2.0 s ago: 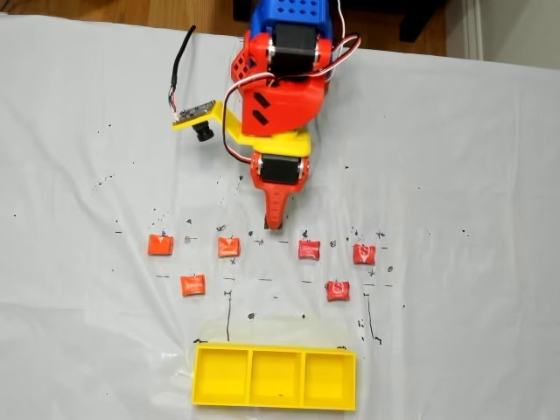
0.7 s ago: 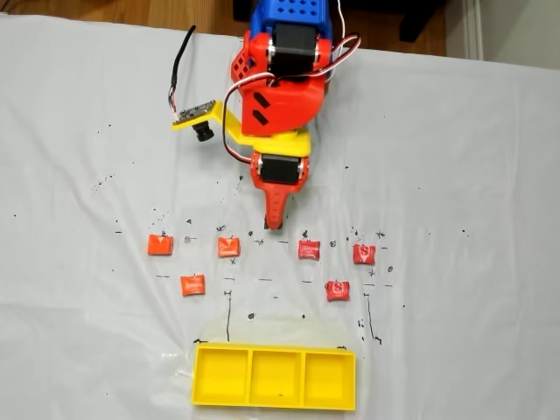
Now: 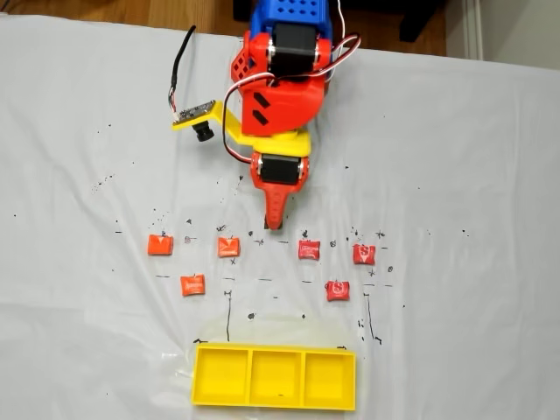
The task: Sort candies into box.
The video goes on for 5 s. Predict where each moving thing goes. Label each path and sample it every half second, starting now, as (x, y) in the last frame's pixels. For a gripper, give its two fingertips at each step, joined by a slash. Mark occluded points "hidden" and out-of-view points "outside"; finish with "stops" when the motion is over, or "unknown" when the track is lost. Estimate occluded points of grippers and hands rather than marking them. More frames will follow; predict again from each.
gripper: (297, 223)/(297, 223) (296, 223)/(296, 223) (309, 212)/(309, 212) (337, 205)/(337, 205) (396, 215)/(396, 215) (414, 242)/(409, 243) (410, 254)/(358, 267) (412, 259)/(346, 278) (410, 262)/(341, 282) (409, 267)/(343, 285) (414, 267)/(361, 282)

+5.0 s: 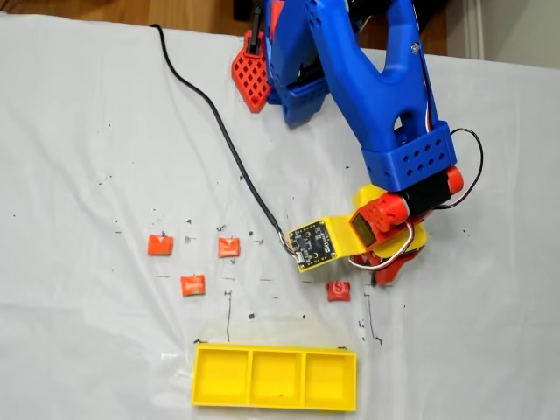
red wrapped candy: hidden hidden hidden (346, 326) (337, 372) (336, 372) (335, 372) (330, 381) (336, 388) stops
gripper: (414, 267)/(361, 282) (417, 274)/(400, 280) (413, 276)/(394, 282) (394, 361)/(371, 364) (384, 402)/(362, 404) (383, 410)/(362, 413) (388, 408)/(368, 411) (387, 407)/(321, 417) (383, 379)/(380, 380) (378, 304)/(366, 307) (373, 303)/(320, 313)

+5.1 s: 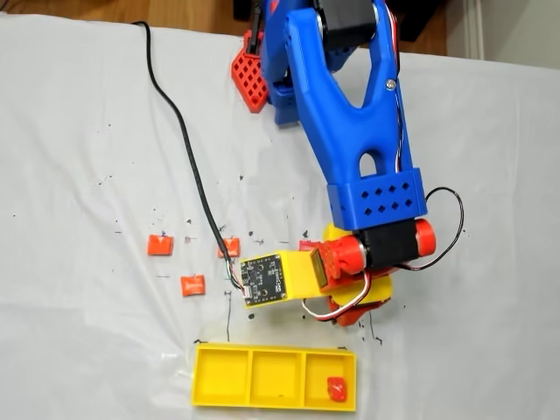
gripper: (372, 304)/(319, 313) (377, 308)/(332, 317) (378, 313)/(343, 320) (380, 314)/(366, 317) (349, 367)/(331, 368) (318, 404)/(301, 404) (316, 399)/(300, 400) (315, 405)/(299, 406) (315, 401)/(254, 406) (319, 340)/(319, 340) (325, 267)/(318, 268)

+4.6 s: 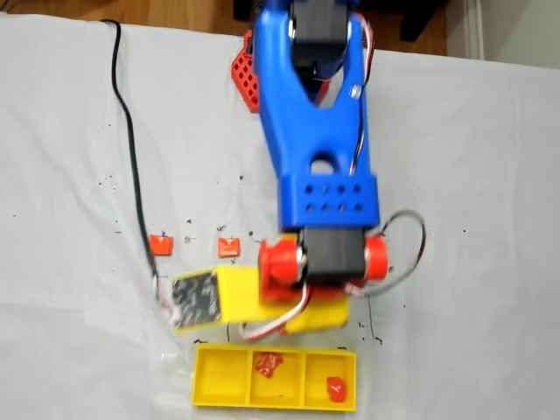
gripper: (324, 316)/(324, 316) (325, 263)/(304, 268) (335, 260)/(285, 277) (339, 264)/(287, 283) (343, 267)/(292, 284) (343, 276)/(319, 284) (332, 280)/(316, 284) (272, 353)/(254, 355) (250, 386)/(232, 387) (258, 401)/(240, 401) (258, 395)/(224, 395)

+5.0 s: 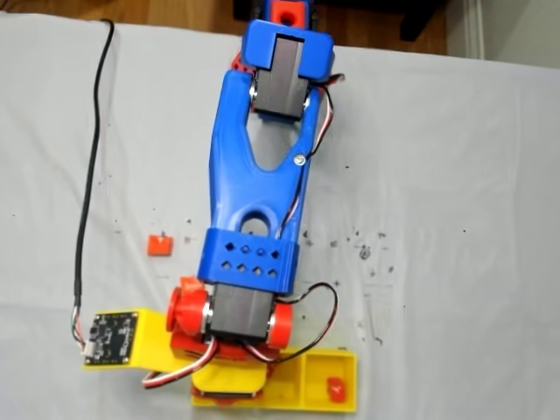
gripper: (258, 395)/(224, 395) (244, 293)/(244, 293) (249, 269)/(226, 273) (240, 251)/(191, 261) (249, 257)/(194, 268) (252, 256)/(199, 268) (245, 252)/(195, 264) (241, 267)/(195, 279) (243, 265)/(216, 273) (241, 255)/(222, 259) (266, 297)/(244, 299)

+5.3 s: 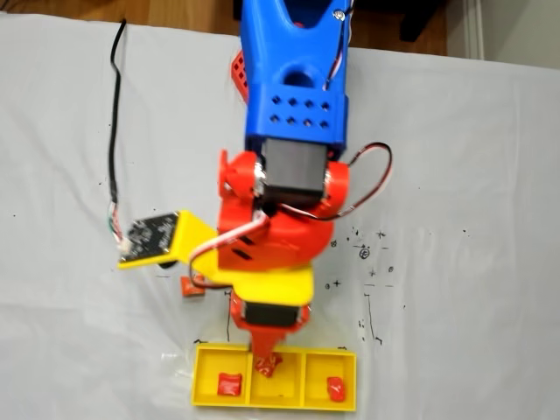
orange wrapped candy: (272, 333) hidden hidden hidden hidden (312, 388) stops
gripper: (295, 351)/(271, 350) (343, 383)/(321, 382) (345, 398)/(323, 396) (352, 404)/(330, 402) (350, 394)/(285, 389) (295, 357)/(293, 357) (230, 311)/(230, 311) (209, 306)/(204, 308) (211, 306)/(163, 326) (216, 306)/(173, 327) (215, 312)/(178, 331)

